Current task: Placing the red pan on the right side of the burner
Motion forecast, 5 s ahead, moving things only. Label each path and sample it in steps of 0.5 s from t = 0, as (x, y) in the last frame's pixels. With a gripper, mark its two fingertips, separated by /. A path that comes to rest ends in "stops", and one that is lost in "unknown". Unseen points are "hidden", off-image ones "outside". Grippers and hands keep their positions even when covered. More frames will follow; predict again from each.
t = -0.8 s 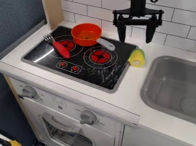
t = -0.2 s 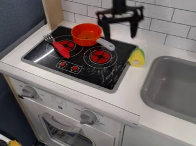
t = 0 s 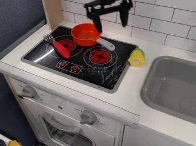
red pan with gray handle: (89, 36) (89, 36) (89, 36) (89, 36) (89, 36) (89, 36) (92, 36) (94, 35) (96, 24) (106, 34) (111, 56)
black gripper: (100, 32)/(124, 27) (86, 34)/(105, 27) (79, 36)/(96, 28) (77, 36)/(93, 29) (74, 37)/(90, 31) (72, 40)/(88, 35) (77, 41)/(85, 37) (79, 40)/(84, 37) (80, 30)/(84, 27) (87, 40)/(92, 37) (91, 64)/(96, 59)

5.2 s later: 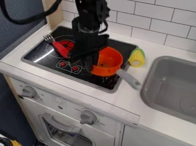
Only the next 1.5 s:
red pan with gray handle: (109, 64) (108, 68) (106, 73) (105, 77)
black gripper: (89, 72)/(94, 67) (86, 77)/(96, 70) (83, 82)/(98, 74) (81, 85)/(99, 77)

